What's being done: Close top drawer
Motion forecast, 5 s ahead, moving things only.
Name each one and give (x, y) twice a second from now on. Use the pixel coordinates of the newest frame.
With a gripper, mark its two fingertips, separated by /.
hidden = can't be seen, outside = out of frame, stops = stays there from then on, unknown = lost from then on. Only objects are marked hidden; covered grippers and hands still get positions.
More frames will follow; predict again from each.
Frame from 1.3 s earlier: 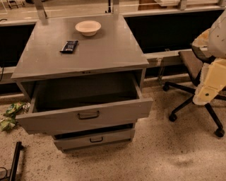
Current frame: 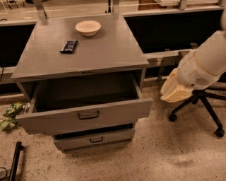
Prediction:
gray drawer with black handle: (85, 103) (85, 103) (85, 103) (85, 103) (85, 103) (85, 103) (85, 100) (84, 96) (84, 93) (83, 91) (83, 90)
robot gripper with yellow fingers: (161, 93)/(161, 98) (142, 105)/(142, 109) (135, 110)/(136, 113) (134, 114)/(134, 117) (130, 119)/(131, 123) (127, 116)/(129, 119) (126, 110)/(127, 113) (126, 103)/(127, 106) (126, 97)/(127, 100) (126, 95)/(127, 99) (125, 95)/(126, 98)

